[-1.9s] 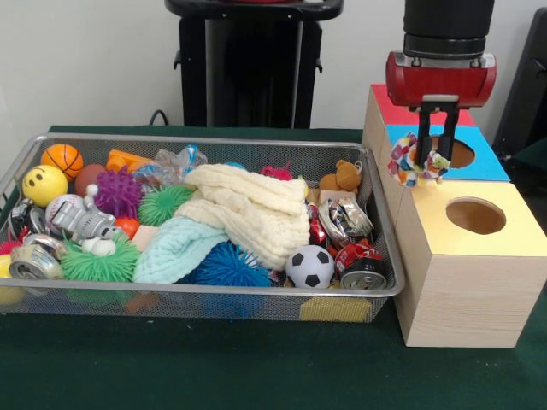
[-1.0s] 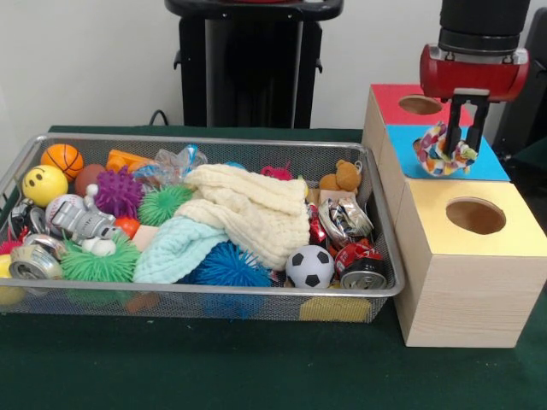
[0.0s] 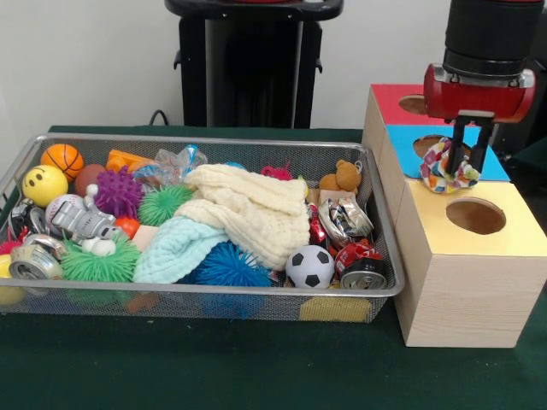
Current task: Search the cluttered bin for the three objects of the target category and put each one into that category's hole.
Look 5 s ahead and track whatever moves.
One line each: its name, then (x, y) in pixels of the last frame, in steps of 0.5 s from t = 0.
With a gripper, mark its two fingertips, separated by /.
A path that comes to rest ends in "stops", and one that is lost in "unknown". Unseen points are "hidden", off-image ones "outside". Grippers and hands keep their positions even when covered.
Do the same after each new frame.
crumpled multicolored paper: (447, 167) (460, 161) (480, 173) (479, 211) (468, 232) (472, 234) (488, 229) (508, 214) (494, 207) (478, 208) (476, 210)
gripper: (459, 174)/(457, 174) (474, 167)/(472, 167) (494, 180)/(492, 180) (489, 225)/(487, 225) (473, 256)/(471, 256) (473, 257)/(470, 257) (496, 249)/(494, 249) (530, 226)/(528, 226) (506, 219)/(503, 219) (491, 222)/(488, 222) (487, 225)/(485, 225)

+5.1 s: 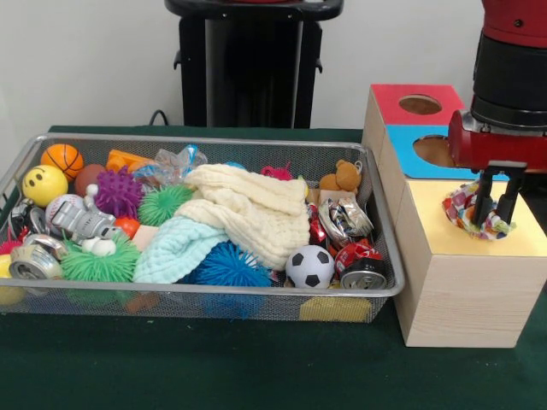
crumpled multicolored paper: (476, 211) (473, 209) (466, 208) (464, 208) (465, 212) (466, 215) (468, 216) (466, 212) (463, 206) (461, 206) (464, 215)
gripper: (487, 225)/(484, 225) (482, 223)/(480, 223) (472, 222)/(470, 222) (470, 222)/(468, 222) (471, 227)/(469, 227) (474, 234)/(472, 234) (475, 236)/(473, 236) (475, 233)/(473, 233) (464, 223)/(462, 223) (464, 222)/(462, 222) (468, 236)/(466, 236)

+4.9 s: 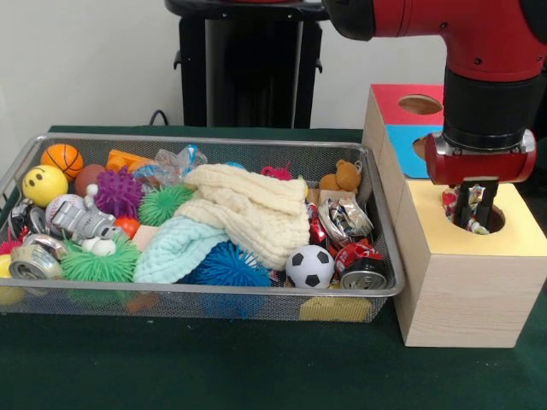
crumpled multicolored paper: (463, 211) (465, 222) hidden hidden hidden hidden hidden hidden hidden hidden hidden
gripper: (468, 232)/(466, 232) (461, 255)/(459, 255) (465, 263)/(454, 264) (476, 265)/(449, 267) (474, 266)/(451, 267) (468, 268)/(468, 268) (468, 268)/(468, 268) (468, 264)/(468, 264) (469, 248)/(469, 248) (472, 233)/(472, 233) (485, 204)/(485, 204)

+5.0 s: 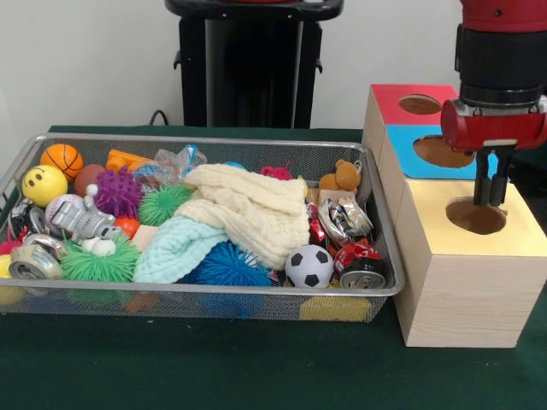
gripper: (484, 206)/(484, 206) (496, 187)/(496, 187) (482, 173)/(482, 173) (419, 169)/(419, 169) (370, 171)/(370, 171) (306, 177)/(306, 177) (271, 190)/(271, 190) (279, 210)/(279, 210) (296, 223)/(296, 223) (300, 233)/(300, 233) (304, 238)/(304, 238)

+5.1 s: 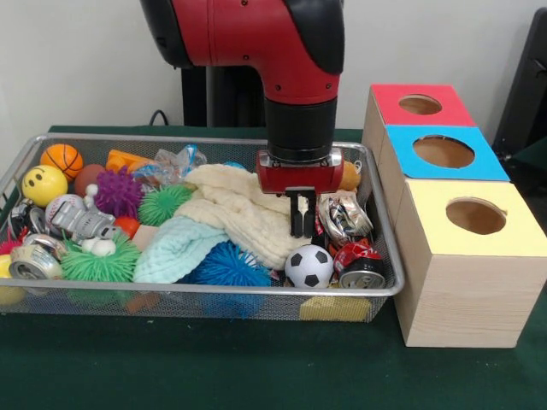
cream quilted cloth: (251, 212) (250, 212) (227, 211) (224, 220) stops
gripper: (298, 237)/(298, 237) (258, 228)/(258, 228) (204, 215)/(204, 215) (173, 222)/(173, 222) (151, 228)/(151, 228) (136, 231)/(136, 231) (193, 214)/(193, 214) (301, 161)/(301, 161) (359, 168)/(359, 168) (363, 210)/(363, 210) (339, 228)/(339, 228)

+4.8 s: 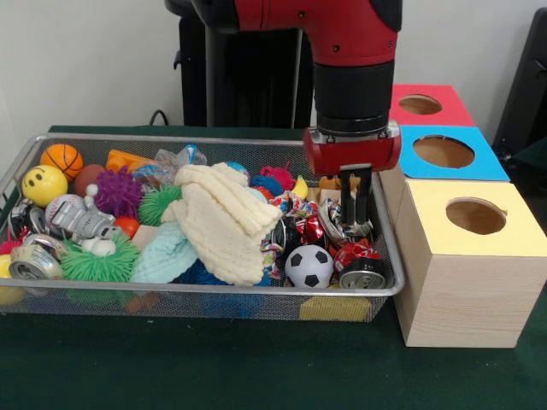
cream quilted cloth: (224, 220) (224, 220) (224, 220) (224, 220) (222, 220) (210, 219) (207, 220) (200, 219) (183, 220) (180, 224) (189, 225)
small soccer ball: (309, 268) (309, 268) (309, 268) (309, 269) (303, 272) (288, 283) (283, 286) stops
crushed red and black can: (360, 266) (360, 266) (360, 266) (359, 267) (352, 268) (336, 269) (329, 267) (327, 267) (320, 266) stops
gripper: (353, 224)/(353, 224) (328, 231)/(328, 231) (341, 241)/(341, 241) (345, 245)/(345, 245) (297, 249)/(297, 249) (242, 248)/(242, 248) (236, 254)/(236, 254) (223, 255)/(223, 255) (156, 261)/(156, 261) (85, 269)/(85, 269) (73, 269)/(73, 269)

